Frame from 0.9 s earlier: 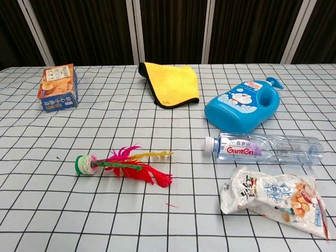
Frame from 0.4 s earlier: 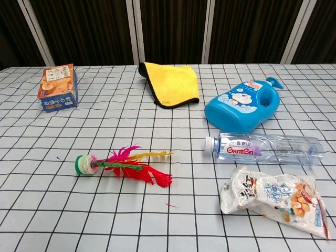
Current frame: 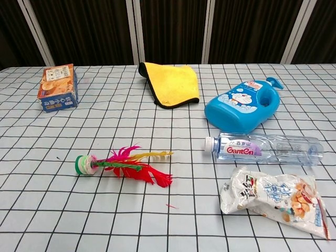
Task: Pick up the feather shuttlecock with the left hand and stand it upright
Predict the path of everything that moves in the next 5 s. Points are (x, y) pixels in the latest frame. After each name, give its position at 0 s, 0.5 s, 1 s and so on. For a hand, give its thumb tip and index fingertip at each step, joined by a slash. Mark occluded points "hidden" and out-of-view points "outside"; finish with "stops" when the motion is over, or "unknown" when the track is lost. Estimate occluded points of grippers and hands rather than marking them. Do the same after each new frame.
colorful feather shuttlecock: (124, 166) (124, 166) (124, 166) (124, 166) (124, 166) (124, 165) (125, 149) (104, 124) (93, 118) (85, 121) (73, 124)
five-fingered robot hand: outside (59, 170)/(82, 140) (95, 171)/(109, 153) (116, 170)/(123, 161) (121, 169)/(124, 163) (119, 166)/(120, 162) (110, 144)/(113, 130) (90, 125)/(92, 114) (80, 123)/(82, 112) (70, 125)/(72, 114) (44, 129)/(38, 113)

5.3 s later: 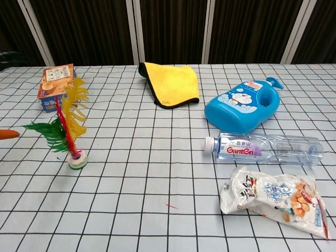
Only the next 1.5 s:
robot's left hand: (24, 87) outside outside outside

